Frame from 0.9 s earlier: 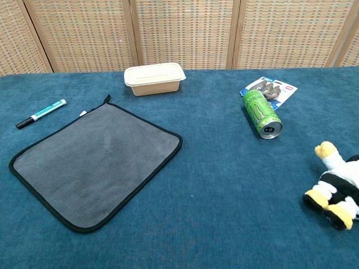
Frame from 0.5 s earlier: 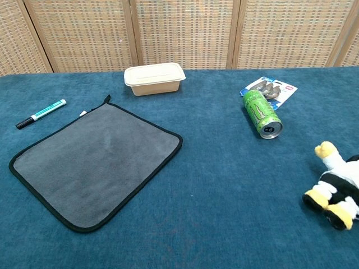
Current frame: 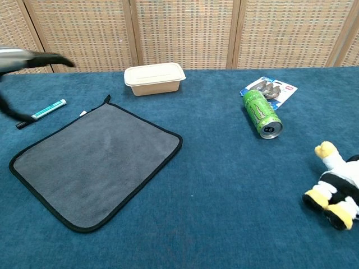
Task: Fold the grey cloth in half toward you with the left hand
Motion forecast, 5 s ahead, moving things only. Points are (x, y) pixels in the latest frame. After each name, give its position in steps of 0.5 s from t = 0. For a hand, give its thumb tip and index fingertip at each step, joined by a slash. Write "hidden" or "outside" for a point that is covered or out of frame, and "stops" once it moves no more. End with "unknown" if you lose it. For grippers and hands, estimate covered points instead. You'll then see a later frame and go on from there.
grey and green cloth: (95, 163) (95, 163) (95, 163) (95, 163) (95, 163) (95, 162) (95, 162) (95, 160) (89, 161) (83, 171) (82, 176)
five-fingered robot hand: (35, 120)/(74, 66) (116, 113)/(137, 93) (132, 125)/(149, 111) (140, 130)/(154, 119) (140, 130)/(151, 120) (139, 125)/(140, 119) (139, 124)/(140, 118) (133, 123)/(133, 118) (103, 133)/(103, 127) (73, 151)/(75, 144) (60, 167)/(62, 160)

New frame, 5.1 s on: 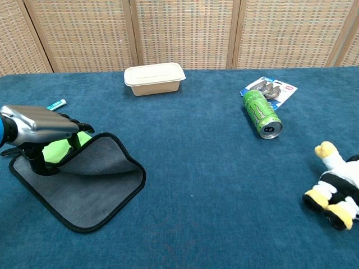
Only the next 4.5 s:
grey and green cloth: (82, 177) (76, 177) stops
five-fingered robot hand: (58, 170)/(61, 163) (45, 180)/(49, 170) (47, 185)/(53, 175) (50, 176)/(76, 157) (65, 169)/(103, 142) (90, 172)/(118, 156) (94, 168)/(108, 162) (95, 168)/(101, 163) (87, 185)/(95, 177) (72, 214)/(122, 177)

